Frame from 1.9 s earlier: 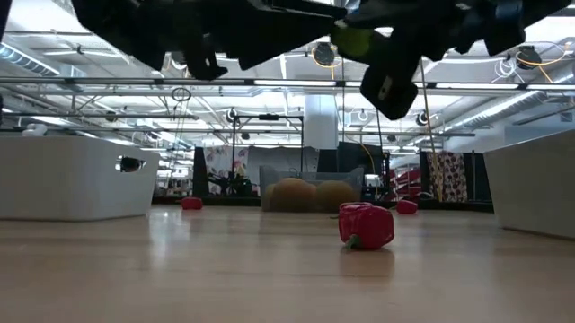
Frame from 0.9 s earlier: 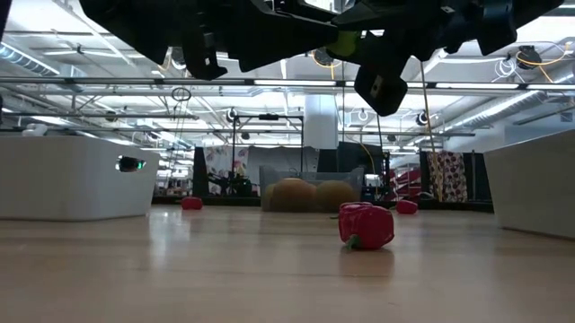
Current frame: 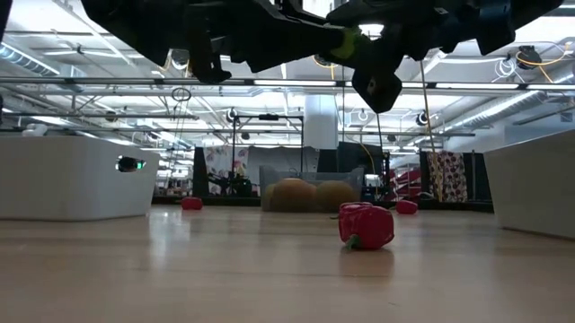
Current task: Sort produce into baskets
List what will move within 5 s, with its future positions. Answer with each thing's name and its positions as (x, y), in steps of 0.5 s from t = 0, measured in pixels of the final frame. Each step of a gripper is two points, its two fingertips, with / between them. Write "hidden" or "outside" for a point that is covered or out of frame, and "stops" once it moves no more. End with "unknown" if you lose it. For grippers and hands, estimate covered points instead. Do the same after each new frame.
green lime: (343, 41) (261, 74) (134, 113) (93, 130) (81, 137) hidden hidden hidden hidden hidden hidden
red bell pepper: (356, 215) (356, 215) (356, 215) (356, 215) (356, 215) (356, 215) (356, 215) (338, 213) stops
robot's left gripper: (347, 32)/(340, 37) (273, 73)/(262, 78) (135, 118)/(127, 116) (86, 133)/(80, 132) (92, 134)/(83, 129) (241, 34)/(239, 21) (240, 49)/(248, 42) (233, 42)/(242, 34) (232, 50)/(241, 42) (232, 54)/(240, 45) (230, 60)/(239, 52)
robot's right gripper: (326, 24)/(320, 55) (312, 49)/(307, 78) (311, 80)/(308, 100) (313, 83)/(309, 103) (318, 97)/(317, 117) (346, 142)/(342, 147) (362, 168)/(362, 172) (354, 219)/(351, 216) (331, 183)/(340, 186) (317, 173)/(337, 180) (318, 187)/(340, 195)

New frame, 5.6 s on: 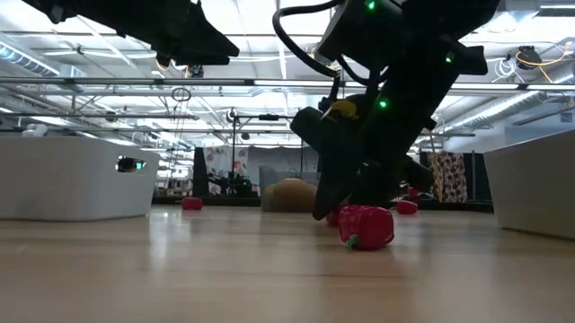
red bell pepper: (339, 213) (406, 169) (473, 124) (535, 105) hidden hidden hidden hidden hidden hidden hidden
robot's left gripper: (230, 60)/(239, 52) (230, 61)/(238, 53) (228, 68)/(236, 61) (228, 67)/(236, 59) (228, 67)/(236, 59) (228, 67)/(236, 59) (228, 68)/(236, 61) (228, 70)/(236, 62) (227, 71)/(235, 64) (222, 82)/(229, 79) (212, 84)/(219, 80)
robot's right gripper: (318, 224)/(342, 228) (323, 185)/(331, 188) (425, 109)/(428, 115) (531, 114)/(533, 118) (539, 116)/(541, 121) (506, 73)/(491, 97) (431, 72)/(388, 92) (381, 192)/(345, 183) (372, 256)/(337, 240) (362, 181)/(346, 180) (369, 129)/(355, 131)

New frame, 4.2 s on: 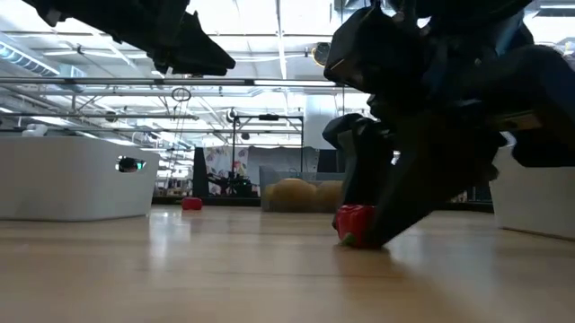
red bell pepper: (360, 226) (361, 225) (361, 224) (360, 224) (397, 173) hidden hidden hidden hidden hidden hidden
robot's left gripper: (227, 72)/(235, 65) (214, 89)/(220, 88) (212, 84)/(220, 80) (213, 83)/(220, 79) (213, 83)/(220, 80) (213, 84)/(220, 80) (214, 84)/(220, 79) (214, 85)/(220, 79) (216, 85)/(220, 77) (193, 117)/(197, 112) (185, 126)/(190, 121)
robot's right gripper: (366, 241)/(338, 230) (401, 132)/(391, 135) (367, 169)/(340, 167) (379, 272)/(338, 250) (384, 189)/(371, 188) (496, 99)/(486, 101) outside outside/(570, 124) (434, 6)/(413, 31) (184, 6)/(185, 19) outside

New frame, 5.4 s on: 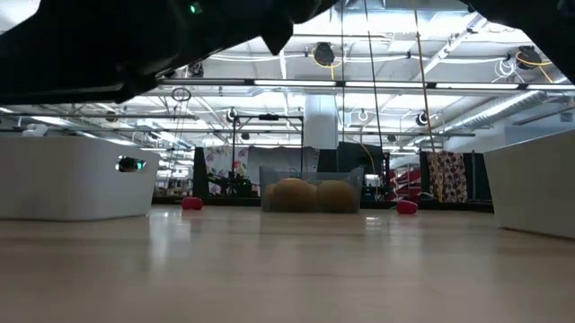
red bell pepper: hidden hidden hidden hidden hidden hidden hidden hidden (128, 118) (379, 59) (518, 95)
robot's left gripper: (177, 78)/(171, 61) outside outside outside outside outside outside outside (150, 143)/(139, 127) (381, 53)/(385, 36) (556, 100)/outside
robot's right gripper: outside outside (84, 205)/(83, 207) (91, 207)/(89, 208) (91, 206)/(90, 209) (92, 207)/(89, 208) (118, 219)/(111, 219) (283, 243)/(261, 241) (383, 79)/(368, 80) (492, 75)/(489, 74) (510, 91)/(511, 90)

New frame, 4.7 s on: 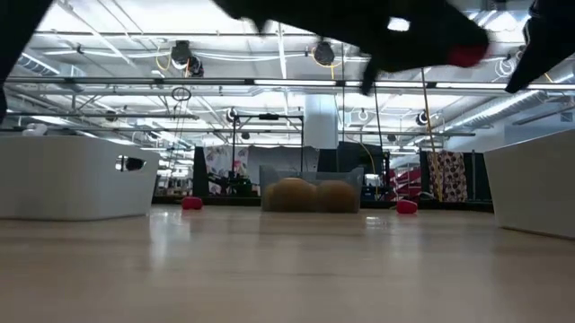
red bell pepper: (467, 51) (552, 124) hidden hidden hidden hidden hidden hidden hidden hidden hidden
red bell pepper: (191, 204) (191, 204) (191, 204) (191, 204) (191, 204) (191, 204) (191, 204) (191, 204) (219, 177) (247, 150) (342, 125)
robot's left gripper: (472, 53)/(484, 36) (562, 117)/outside (495, 118)/(532, 105) (283, 80)/(283, 82) (199, 122)/(201, 124) (198, 180)/(197, 183) (197, 196)/(199, 199) (193, 207)/(194, 212) (192, 209)/(192, 211) (226, 186)/(227, 182) (346, 90)/(346, 81)
robot's right gripper: (508, 91)/(507, 90) (512, 90)/(512, 89) (510, 88)/(510, 89) (505, 83)/(505, 86) (498, 80)/(495, 83) (493, 79)/(490, 81) (491, 78)/(488, 80) stops

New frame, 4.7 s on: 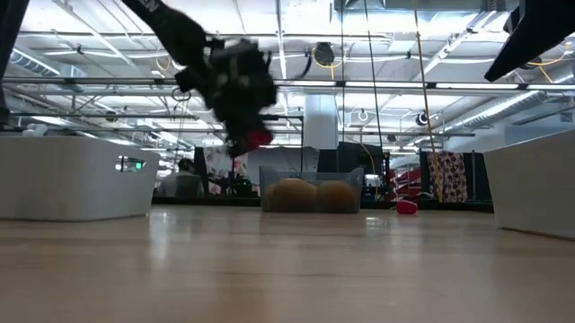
red bell pepper: (258, 139) (398, 116) (539, 93) hidden hidden hidden hidden hidden hidden hidden hidden
robot's left gripper: (262, 147)/(262, 138) (407, 54)/(408, 43) outside outside (536, 99)/(563, 76) (296, 101)/(289, 92) (214, 74)/(210, 68) (171, 131)/(172, 130) (159, 151)/(162, 155) (167, 163)/(167, 167) (175, 158)/(177, 161)
robot's right gripper: (490, 76)/(487, 79) (480, 73)/(477, 75) (465, 67)/(463, 69) (467, 69)/(465, 70) (468, 70)/(467, 71) (465, 75)/(467, 78) (433, 120)/(437, 118) (399, 142)/(406, 144) (401, 189)/(409, 186) (391, 204)/(400, 201) (404, 222)/(412, 219)

